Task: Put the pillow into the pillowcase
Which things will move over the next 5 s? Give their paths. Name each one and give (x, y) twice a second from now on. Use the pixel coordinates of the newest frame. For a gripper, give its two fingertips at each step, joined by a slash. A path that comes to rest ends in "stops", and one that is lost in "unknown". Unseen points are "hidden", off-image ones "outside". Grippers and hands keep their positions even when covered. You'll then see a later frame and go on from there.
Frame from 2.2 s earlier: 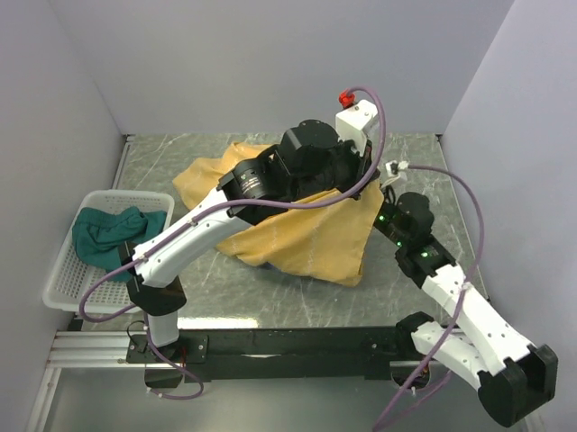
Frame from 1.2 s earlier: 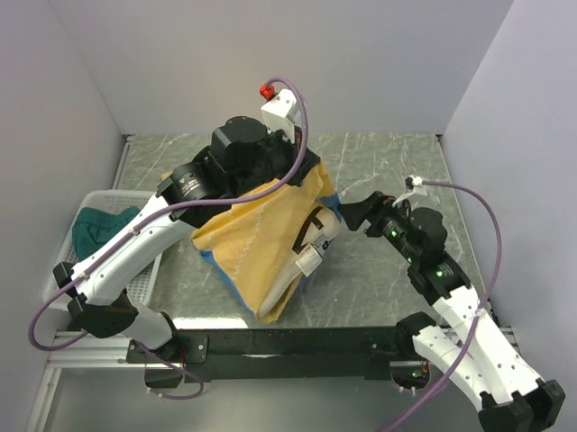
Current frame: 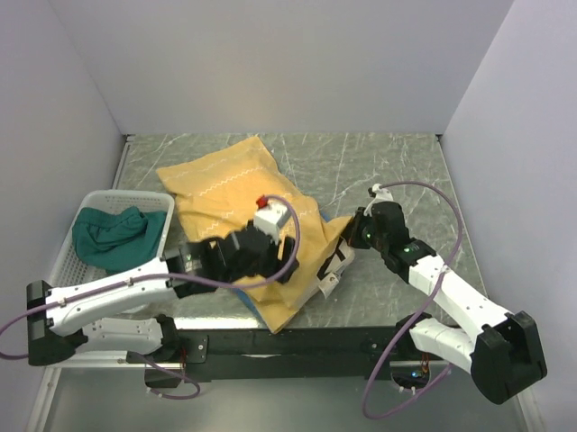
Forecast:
blue and yellow Pokemon pillowcase: (252, 225) (252, 225) (252, 225) (253, 224) (267, 207) (298, 185) (322, 186) (321, 207) (278, 237) (267, 239) (265, 239)
cream white pillow: (270, 241) (270, 241) (270, 241) (271, 240) (273, 201) (293, 161) (311, 139) hidden hidden (293, 229) (295, 230)
robot's left gripper: (276, 251)/(298, 262) (262, 319)/(280, 332) (260, 318)/(281, 331) (265, 319)/(266, 319) (245, 233)/(245, 233) (238, 127)/(241, 127) (227, 102)/(228, 102) (243, 125)/(267, 124) (245, 159)/(270, 159) (248, 208)/(269, 205) (298, 214)/(321, 217)
robot's right gripper: (342, 232)/(342, 232) (345, 233)/(345, 233) (345, 233)/(345, 233) (346, 232)/(346, 232) (368, 159)/(368, 159) (379, 69)/(379, 69) (378, 71)/(378, 71) (349, 105)/(349, 105) (298, 176)/(298, 176) (334, 214)/(358, 219) (347, 177)/(369, 189)

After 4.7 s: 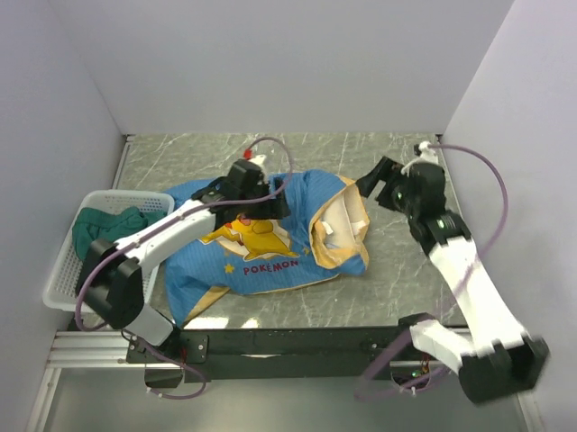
blue and yellow Pokemon pillowcase: (263, 239) (266, 239) (266, 239) (310, 172) (303, 133) (321, 149) (362, 163) (353, 182) (337, 190) (317, 199) (314, 200)
cream white pillow: (293, 229) (297, 230) (297, 230) (335, 165) (305, 146) (305, 155) hidden hidden hidden hidden hidden
robot's left gripper: (267, 213)/(290, 213) (310, 226)/(334, 233) (329, 231)/(329, 231) (279, 100)/(279, 100) (224, 52)/(224, 52) (239, 61)/(239, 61) (329, 174)/(329, 174) (305, 249)/(305, 249) (240, 213)/(240, 213) (200, 171)/(216, 161) (230, 193)/(246, 187)
robot's right gripper: (357, 182)/(381, 193) (340, 177)/(358, 191) (342, 167)/(342, 167) (385, 73)/(385, 73) (379, 3)/(379, 3) (326, 37)/(326, 37) (387, 86)/(390, 96) (367, 179)/(371, 183) (299, 249)/(299, 249) (238, 264)/(254, 259) (287, 211)/(314, 210)

